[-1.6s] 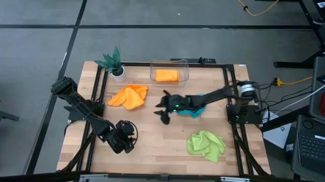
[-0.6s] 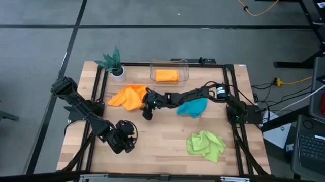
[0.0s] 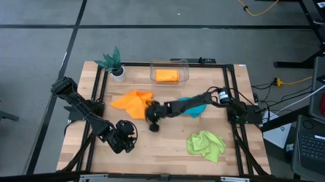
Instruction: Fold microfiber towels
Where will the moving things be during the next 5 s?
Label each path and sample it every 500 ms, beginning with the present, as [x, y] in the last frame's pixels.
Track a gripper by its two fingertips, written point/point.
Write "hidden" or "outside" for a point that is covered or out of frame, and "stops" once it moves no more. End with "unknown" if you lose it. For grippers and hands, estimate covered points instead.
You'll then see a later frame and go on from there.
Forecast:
orange microfiber towel: [134, 104] [142, 113] [150, 122] [154, 128] [156, 128] stops
robot's right gripper: [146, 119]/[146, 119] [168, 144]/[167, 143] [170, 148]/[170, 146] [170, 147]/[169, 146] [183, 140]/[183, 139] [191, 127]/[191, 126] [171, 115]/[171, 114] [158, 118]/[159, 113] [162, 145]/[161, 140] [163, 148]/[162, 142] [159, 149]/[157, 144]

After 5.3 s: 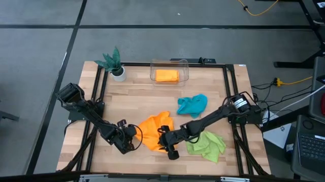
orange microfiber towel: [155, 131] [155, 132] [155, 132] [155, 127] [154, 125] [150, 131] [149, 138] [150, 141] [152, 144] [153, 140] [153, 135]
robot's left gripper: [133, 136]/[133, 136] [133, 136]/[133, 136] [133, 136]/[133, 136] [134, 133]/[134, 133] [129, 126]/[129, 126] [121, 126]/[121, 126] [127, 126]/[127, 126] [123, 146]/[123, 146] [124, 134]/[124, 134] [119, 115]/[119, 115] [119, 108]/[119, 108]
robot's right gripper: [159, 150]/[158, 144] [161, 156]/[159, 151] [162, 154]/[161, 151] [165, 137]/[165, 137] [173, 112]/[173, 112] [178, 101]/[178, 101] [174, 87]/[174, 87] [179, 137]/[179, 137] [167, 113]/[167, 113] [159, 101]/[159, 101] [161, 95]/[161, 95]

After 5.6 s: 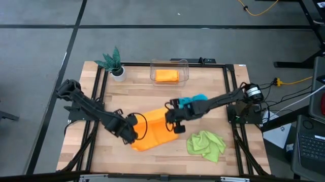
robot's left gripper: [127, 127]/[127, 127] [131, 138]/[131, 138] [132, 144]/[132, 146] [137, 157]/[138, 161] [137, 158]/[137, 162] [138, 156]/[138, 160] [138, 156]/[138, 160] [138, 156]/[138, 160] [138, 156]/[138, 160] [135, 158]/[135, 162] [132, 161]/[133, 165]
robot's right gripper: [169, 117]/[169, 117] [172, 127]/[172, 127] [175, 135]/[174, 130] [177, 137]/[176, 131] [175, 142]/[174, 136] [175, 141]/[175, 136] [176, 140]/[176, 139] [178, 134]/[178, 134] [182, 140]/[181, 138] [174, 142]/[174, 138] [149, 130]/[151, 126]

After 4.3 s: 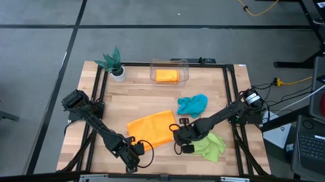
robot's left gripper: [138, 156]/[138, 161] [134, 159]/[134, 164] [133, 160]/[133, 164] [134, 159]/[134, 164] [134, 159]/[134, 164] [136, 157]/[136, 161] [136, 156]/[137, 160] [129, 151]/[130, 156] [130, 148]/[131, 156] stops
robot's right gripper: [180, 139]/[180, 135] [153, 135]/[154, 131] [145, 133]/[146, 129] [142, 134]/[140, 130] [146, 133]/[145, 129] [178, 126]/[177, 122] [172, 134]/[171, 129] [164, 149]/[162, 145] [158, 156]/[154, 147] [161, 156]/[158, 147] [161, 154]/[160, 149]

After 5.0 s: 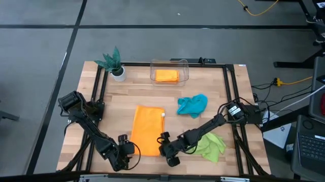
orange microfiber towel: [147, 131] [148, 131] [148, 139] [148, 137] [147, 133] stops
robot's left gripper: [131, 148]/[131, 156] [134, 149]/[134, 151] [138, 163]/[138, 163] [135, 150]/[135, 150] [132, 133]/[132, 133] [134, 127]/[134, 131] [129, 123]/[131, 128] [128, 137]/[129, 143] [122, 143]/[124, 149] [123, 144]/[125, 150] [124, 145]/[126, 151]
robot's right gripper: [161, 154]/[160, 149] [160, 151]/[160, 150] [162, 153]/[162, 153] [162, 143]/[162, 143] [157, 126]/[157, 126] [157, 126]/[157, 123] [156, 122]/[158, 115] [148, 132]/[150, 125] [134, 135]/[135, 129] [133, 136]/[134, 130] [131, 129]/[133, 124]

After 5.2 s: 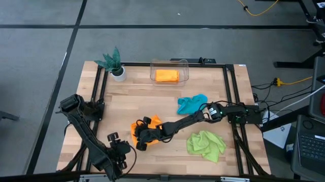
robot's left gripper: [124, 145]/[126, 151] [124, 145]/[126, 151] [125, 145]/[127, 151] [126, 145]/[127, 151] [127, 144]/[128, 150] [128, 143]/[130, 149] [131, 141]/[133, 147] stops
robot's right gripper: [133, 135]/[134, 129] [130, 139]/[131, 133] [130, 137]/[130, 132] [149, 129]/[150, 123] [177, 110]/[178, 105] [192, 108]/[193, 103] [182, 135]/[182, 130] [174, 138]/[173, 133] stops

